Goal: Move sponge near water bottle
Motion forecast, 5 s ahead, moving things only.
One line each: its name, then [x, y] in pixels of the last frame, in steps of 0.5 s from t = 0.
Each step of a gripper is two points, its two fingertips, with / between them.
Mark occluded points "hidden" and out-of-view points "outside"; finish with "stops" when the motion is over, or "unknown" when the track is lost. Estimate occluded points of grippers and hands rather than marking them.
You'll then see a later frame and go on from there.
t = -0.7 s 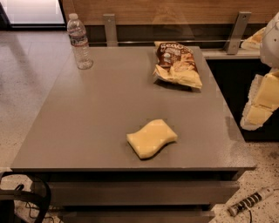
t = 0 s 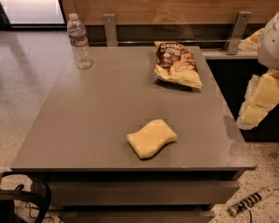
yellow sponge: [152, 139] [152, 139] [152, 139] [152, 139] [152, 139] [152, 139] [152, 139] [151, 137] [150, 137] [151, 133] [157, 120]
robot gripper: [241, 125]/[239, 46] [221, 139]/[224, 66] [201, 152]/[209, 86] [183, 158]/[191, 95] [172, 160]/[180, 99] [162, 162]/[172, 105] [153, 162]/[164, 110] [148, 156]/[157, 115] [146, 152]/[153, 118] [147, 147]/[153, 116] [153, 132]/[159, 105]

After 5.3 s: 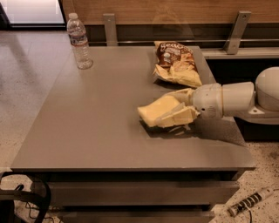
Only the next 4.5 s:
yellow sponge: [161, 111] [168, 84] [170, 65] [156, 50] [141, 49] [130, 52] [129, 52] [128, 54] [129, 59] [130, 61]
robot gripper: [157, 122]/[162, 98] [161, 93]/[166, 75] [158, 71]/[164, 57] [145, 56]/[150, 45] [130, 55]/[135, 45] [118, 58]/[124, 47] [117, 58]/[123, 47] [116, 59]/[124, 48] [116, 59]/[128, 48] [116, 60]/[131, 47]

